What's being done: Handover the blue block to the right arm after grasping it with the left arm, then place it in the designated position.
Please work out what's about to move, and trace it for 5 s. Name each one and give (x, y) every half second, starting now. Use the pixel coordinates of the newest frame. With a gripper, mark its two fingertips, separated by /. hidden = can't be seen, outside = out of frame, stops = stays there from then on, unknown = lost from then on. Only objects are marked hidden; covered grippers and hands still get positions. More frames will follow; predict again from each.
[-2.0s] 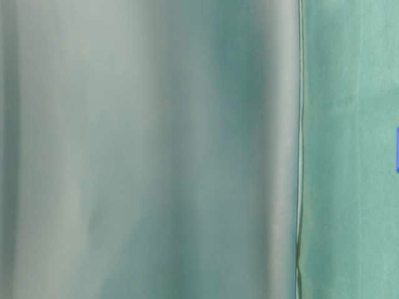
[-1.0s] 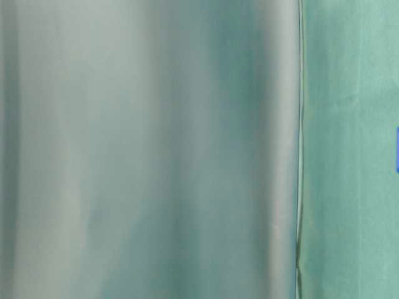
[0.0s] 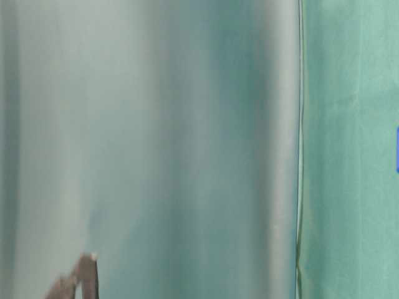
left gripper: (69, 278)/(90, 255) (106, 227)/(113, 212) (144, 176)/(137, 168) (177, 159)/(172, 153) (178, 160)/(174, 153) (178, 160)/(174, 153) (182, 159)/(178, 153) (229, 154)/(218, 149) (367, 141)/(336, 141) (398, 141)/(398, 141) (398, 141)/(398, 142)

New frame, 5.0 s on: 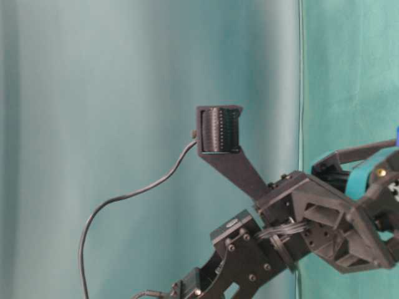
blue block: (398, 149) (398, 152) (351, 154) (269, 158) (165, 167) (121, 174) (121, 174) (111, 176) (102, 178) (60, 198) (38, 209)
left gripper: (398, 141)/(398, 142) (398, 143)/(398, 143) (357, 144)/(356, 142) (285, 146)/(281, 141) (184, 152)/(178, 146) (138, 161)/(131, 153) (137, 161)/(131, 153) (126, 162)/(121, 155) (116, 163)/(111, 156) (66, 181)/(78, 172) (38, 193)/(59, 181)

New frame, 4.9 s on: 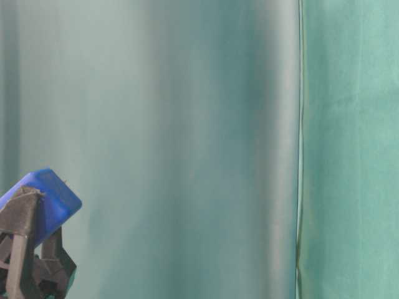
right gripper: outside outside outside outside outside outside outside outside outside (62, 69)/(0, 84) (66, 139)/(0, 155)

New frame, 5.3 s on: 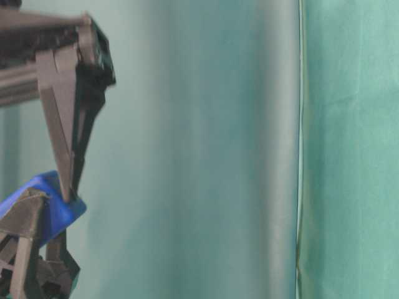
blue block: (41, 211) (29, 212) (29, 212) (29, 211) (29, 211) (33, 190) (38, 122) (34, 97) (33, 92) (31, 86) (31, 84)
left gripper: (42, 196)/(62, 184) (40, 197)/(61, 186) (41, 197)/(62, 186) (41, 196)/(62, 186) (41, 197)/(64, 186) (34, 207)/(64, 193) (14, 228)/(48, 206) (12, 232)/(46, 209) stops
right gripper: (70, 200)/(0, 216) (71, 229)/(0, 245) (72, 230)/(5, 246) (72, 230)/(10, 246) (72, 230)/(10, 246) (75, 210)/(13, 226) (80, 140)/(18, 157) (71, 117)/(16, 134) (49, 113)/(18, 129) (27, 110)/(19, 124) (21, 109)/(24, 122)

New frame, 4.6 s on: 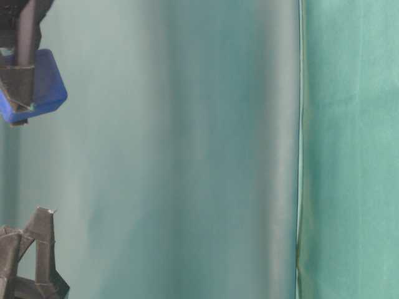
blue block: (31, 85) (31, 83) (31, 81) (31, 80) (32, 80) (33, 80) (47, 76) (71, 67) (95, 55) (114, 47) (118, 48)
right gripper: (24, 109)/(19, 123) (21, 109)/(25, 121) (18, 109)/(31, 119) (17, 110)/(35, 118) (18, 110)/(36, 118) (20, 109)/(37, 118) (39, 105)/(53, 113) (68, 96)/(78, 103) (96, 85)/(103, 92) (117, 77)/(122, 83) (122, 78)/(126, 84)

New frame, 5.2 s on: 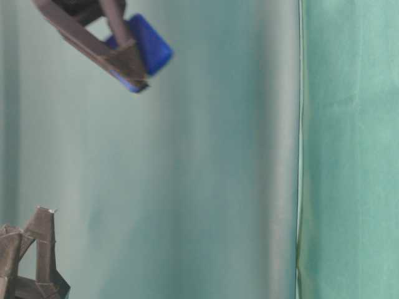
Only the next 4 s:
blue block: (137, 54) (256, 101) (339, 137) (369, 157) (398, 175) (398, 168) (398, 156) (398, 144) (398, 134)
right gripper: (143, 84)/(143, 89) (273, 132)/(264, 132) (358, 168)/(346, 165) (379, 186)/(373, 184) (398, 203)/(398, 202) (398, 205)/(398, 203) (315, 183)/(314, 181) (214, 156)/(210, 154) (136, 136)/(131, 133)

